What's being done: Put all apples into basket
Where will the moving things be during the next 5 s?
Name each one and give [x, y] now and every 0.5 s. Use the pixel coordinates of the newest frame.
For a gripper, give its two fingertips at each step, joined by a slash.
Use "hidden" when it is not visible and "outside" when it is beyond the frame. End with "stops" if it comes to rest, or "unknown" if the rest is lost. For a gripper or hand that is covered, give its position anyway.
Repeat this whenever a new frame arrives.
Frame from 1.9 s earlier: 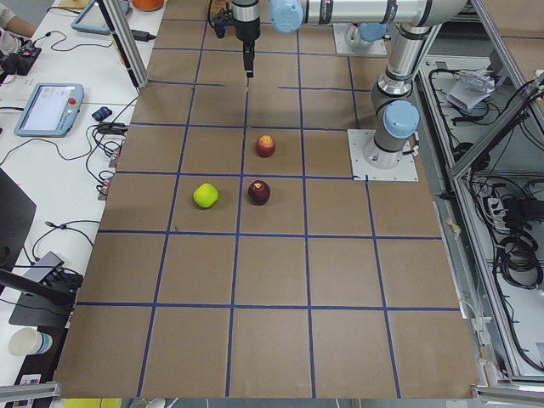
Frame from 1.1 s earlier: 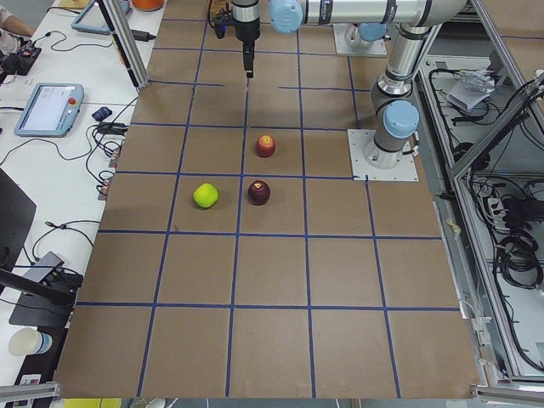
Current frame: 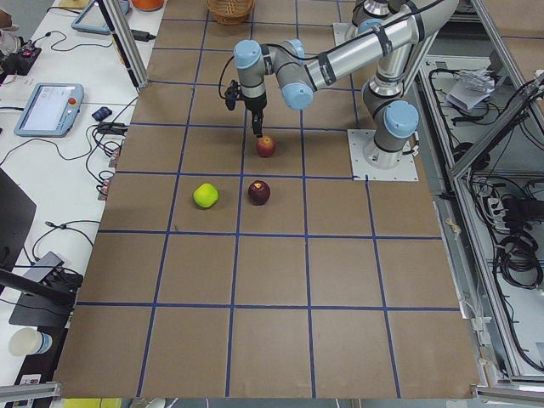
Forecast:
red-yellow apple: [265, 146] [265, 146] [265, 144] [265, 141] [261, 126] [251, 92] [249, 82] [251, 80] stops
robot's left gripper: [260, 135]/[261, 117] [264, 150]/[264, 132] [264, 152]/[264, 134] [263, 154]/[264, 136] [256, 141]/[258, 126] [244, 98]/[245, 84] [250, 87]/[250, 74] [250, 85]/[249, 70] [243, 87]/[242, 72] [239, 137]/[240, 119] [247, 180]/[251, 159]
robot's right gripper: outside outside outside outside outside outside outside outside outside [251, 26]/[256, 15] [247, 64]/[250, 53]

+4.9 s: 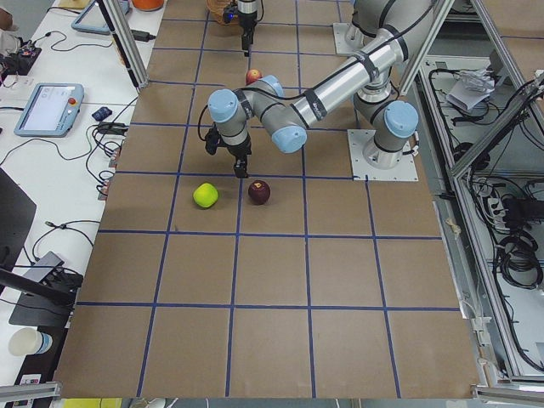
red-yellow apple: [253, 79] [253, 79] [253, 79] [252, 72] [243, 42] [235, 12] hidden hidden hidden [232, 3] [232, 3]
dark red apple: [258, 192] [258, 192] [258, 192] [257, 190] [253, 180] [249, 170] [241, 132] [243, 97] [245, 79] [247, 77] hidden
robot's left gripper: [246, 176]/[248, 154] [250, 190]/[254, 169] [254, 197]/[258, 176] [255, 201]/[259, 180] [260, 204]/[262, 184] [253, 193]/[257, 174] [238, 136]/[243, 120] [238, 96]/[240, 81] [247, 85]/[247, 71] [248, 84]/[248, 68] [237, 88]/[237, 71]
robot's right gripper: [247, 56]/[251, 44] [249, 77]/[251, 66] [251, 83]/[253, 72] [252, 87]/[254, 76] [246, 75]/[249, 66] [232, 23]/[236, 14] outside outside [229, 6]/outside [230, 9]/[232, 1] outside

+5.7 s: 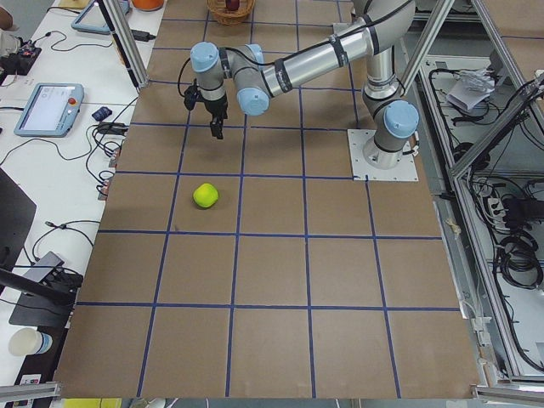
dark red apple: hidden [245, 77] [245, 77] [245, 77] [245, 77] [241, 55] [236, 29] [231, 3] hidden hidden hidden
green apple: [206, 196] [206, 196] [206, 192] [208, 187] [209, 181] [216, 151] [225, 116] [233, 82] [237, 78] [241, 75] [241, 76]
robot's left gripper: [218, 152]/[225, 133] [207, 188]/[221, 170] [200, 204]/[215, 186] [199, 204]/[213, 186] [200, 195]/[214, 178] [211, 161]/[222, 143] [226, 122]/[232, 104] [229, 91]/[231, 75] [235, 82]/[236, 67] [239, 81]/[239, 66] [237, 70]/[237, 55]
robot's right gripper: [228, 14]/[235, 5] [230, 54]/[241, 45] [235, 75]/[247, 65] [238, 79]/[250, 68] [241, 83]/[251, 73] [239, 79]/[248, 70] [226, 42]/[235, 34] [226, 1]/outside outside outside outside

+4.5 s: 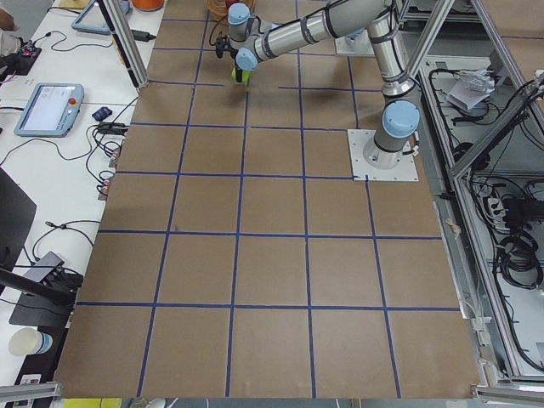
robot's left gripper: [239, 81]/[240, 67] [237, 72]/[237, 56] [238, 67]/[240, 51] [253, 66]/[253, 48] [259, 67]/[259, 51] [253, 72]/[253, 56] stops
robot's right gripper: outside outside outside outside outside [226, 3]/outside [230, 41]/[239, 29] [232, 69]/[240, 57] [235, 81]/[243, 69] stops

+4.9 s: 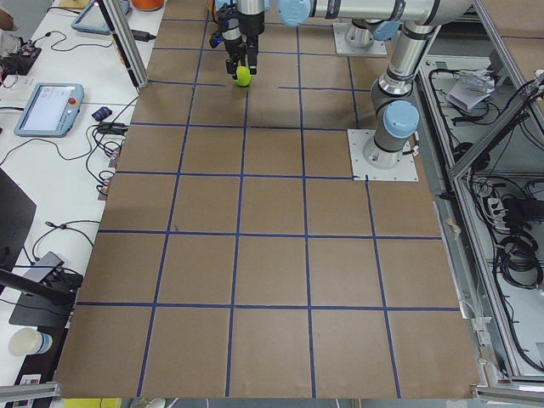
green apple: [241, 76] [241, 75] [241, 74] [241, 73] hidden hidden hidden hidden hidden [224, 6] [223, 7]
robot's right gripper: [236, 80]/[244, 69] [238, 81]/[246, 69] [244, 84]/[251, 71] [239, 82]/[245, 70] [231, 61]/[238, 49] [228, 11]/outside outside outside [229, 5]/outside [233, 3]/outside outside

